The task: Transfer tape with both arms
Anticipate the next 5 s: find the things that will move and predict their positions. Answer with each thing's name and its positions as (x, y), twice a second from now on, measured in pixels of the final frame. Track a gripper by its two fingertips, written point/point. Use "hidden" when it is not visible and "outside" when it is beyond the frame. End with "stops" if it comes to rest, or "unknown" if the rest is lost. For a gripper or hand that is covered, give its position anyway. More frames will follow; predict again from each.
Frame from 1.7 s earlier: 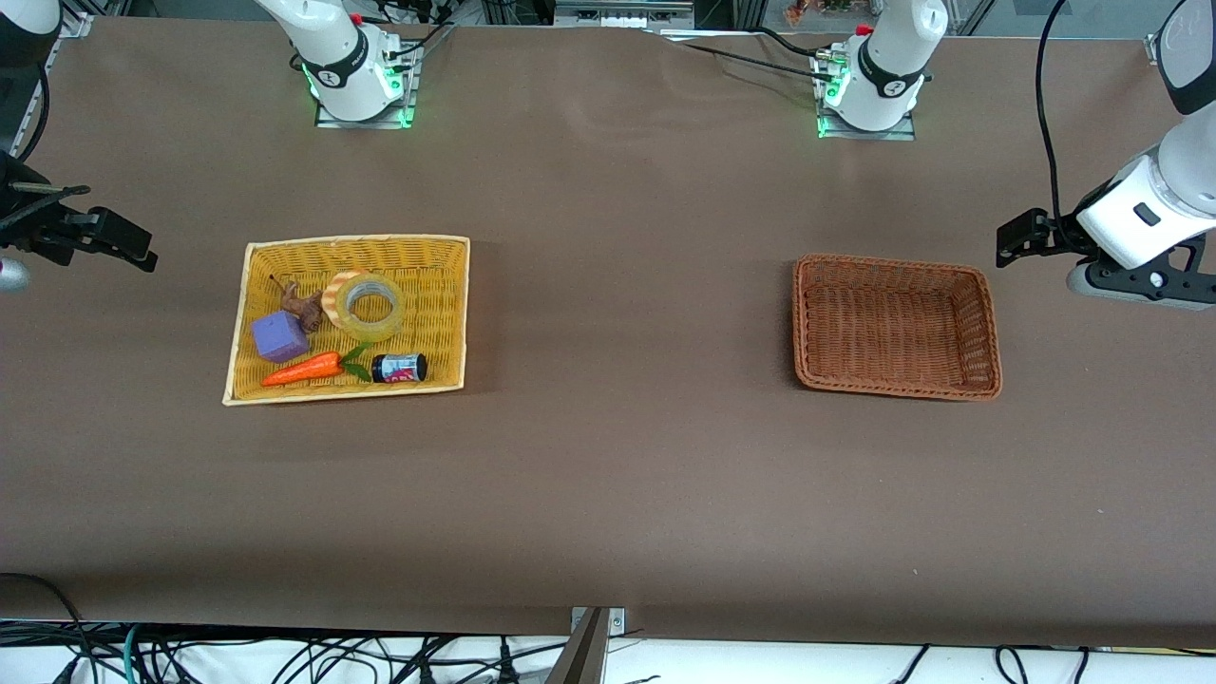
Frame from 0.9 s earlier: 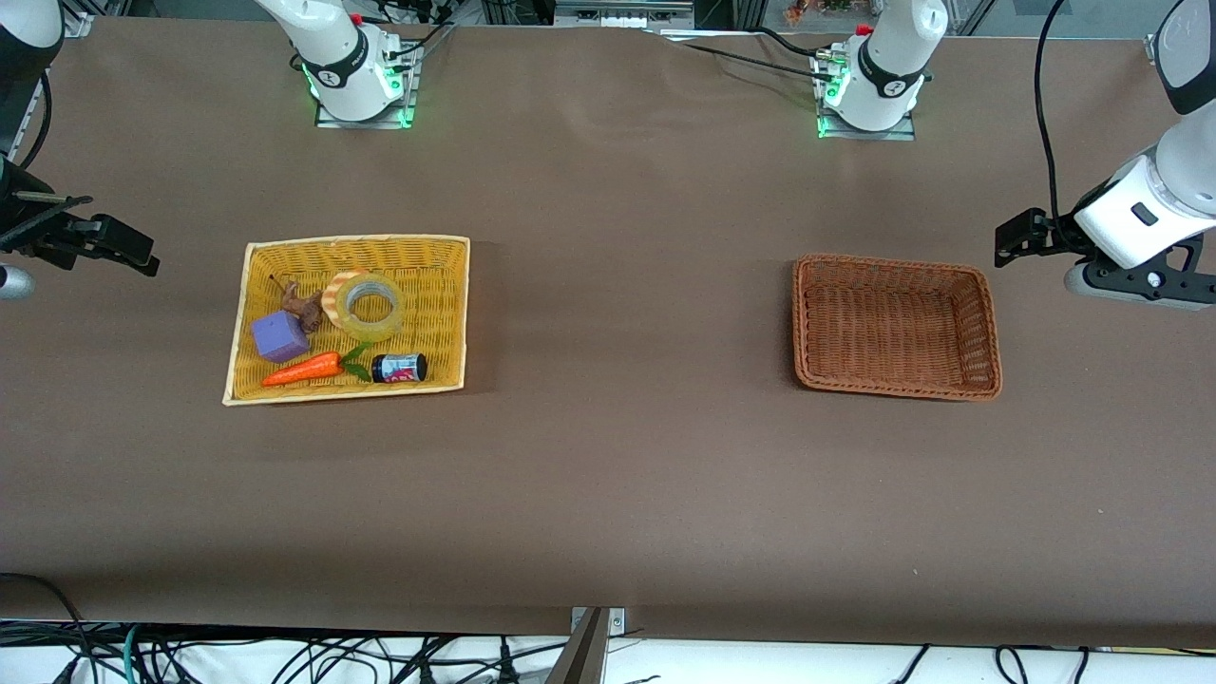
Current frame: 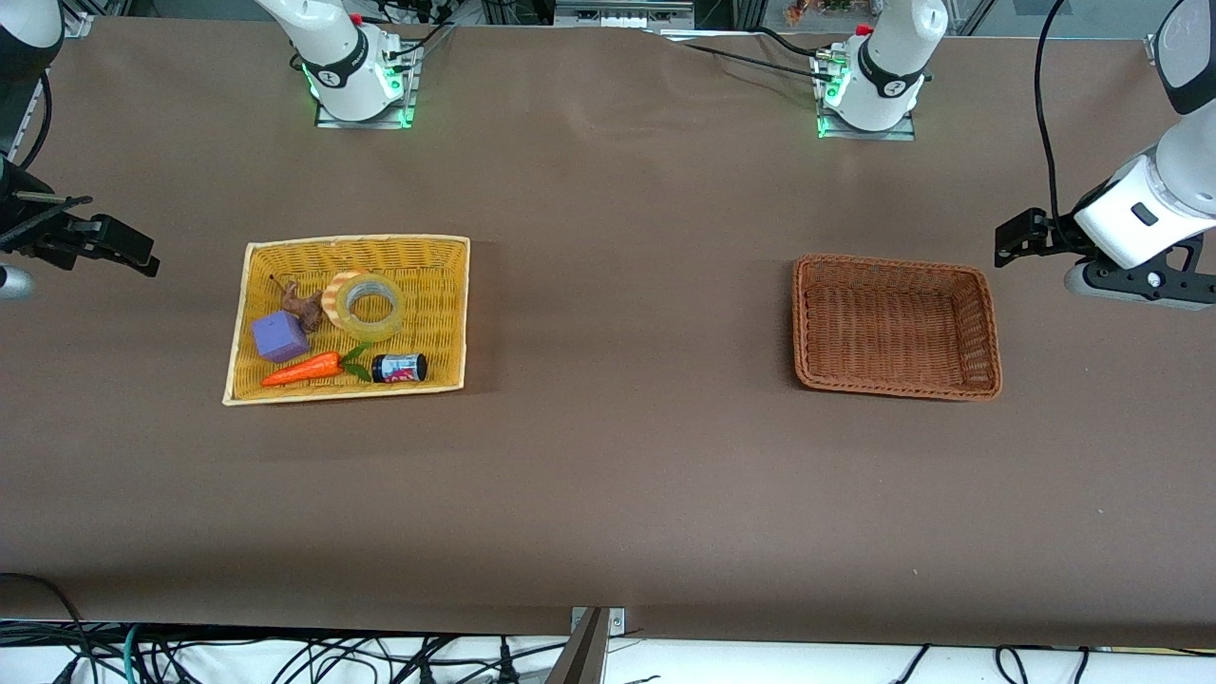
yellow tape roll: (371, 306) (371, 306) (371, 306) (371, 306) (371, 306) (371, 306) (371, 306) (379, 303) (390, 299) (465, 296) (568, 292)
robot's right gripper: (76, 263)/(152, 269) (77, 263)/(152, 269) (80, 265)/(155, 271) (166, 308)/(230, 311) (255, 317)/(310, 316) (312, 310)/(363, 309) (318, 309)/(368, 305) (339, 310)/(353, 308) (338, 312)/(351, 310) (469, 283)/(483, 282) (562, 282)/(575, 284)

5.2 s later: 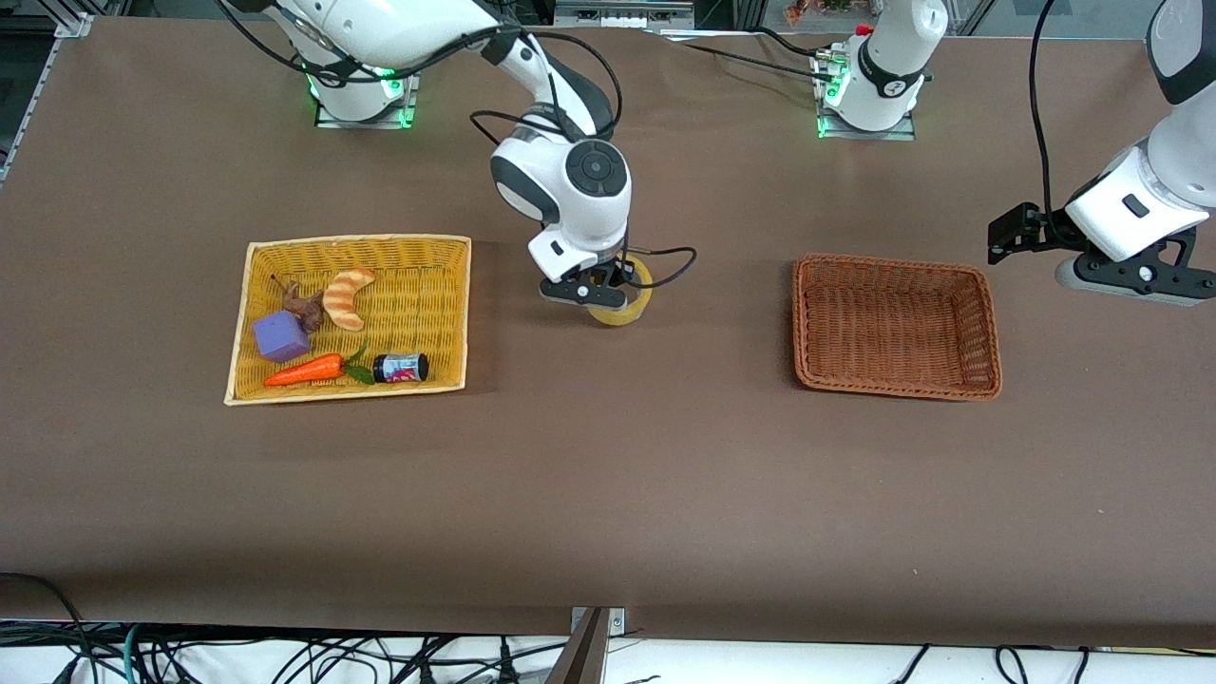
yellow tape roll: (617, 291) (623, 304) (623, 305) (623, 306) (623, 306) (623, 306) (624, 305) (628, 302) (639, 300) (747, 308) (856, 320)
robot's left gripper: (993, 256)/(1067, 269) (985, 264)/(1057, 276) (967, 266)/(1039, 280) (930, 262)/(998, 280) (771, 271)/(833, 282) (654, 283)/(705, 285) (620, 275)/(668, 274) (627, 290)/(661, 287) (652, 295)/(663, 293) (784, 311)/(796, 312) (893, 331)/(906, 335)
robot's right gripper: (584, 285)/(596, 287) (591, 298)/(603, 300) (594, 302)/(610, 304) (560, 311)/(615, 319) (310, 352)/(377, 352) (159, 333)/(231, 339) (46, 273)/(126, 286) (36, 252)/(114, 258) (63, 262)/(139, 266) (68, 269)/(143, 273) (72, 272)/(146, 275)

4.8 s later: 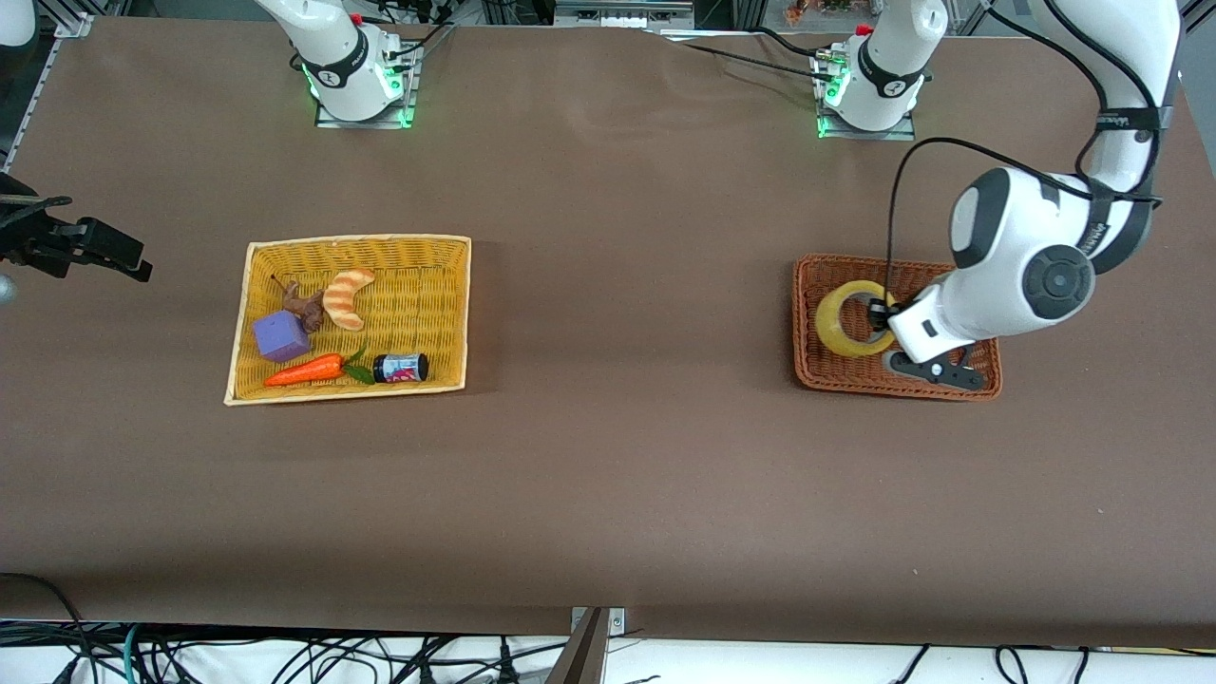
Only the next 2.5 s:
robot's left gripper: (878, 325)/(891, 328) (873, 332)/(884, 336) (875, 334)/(905, 345) (935, 303)/(999, 328) (972, 240)/(1049, 259) (972, 244)/(1048, 259)

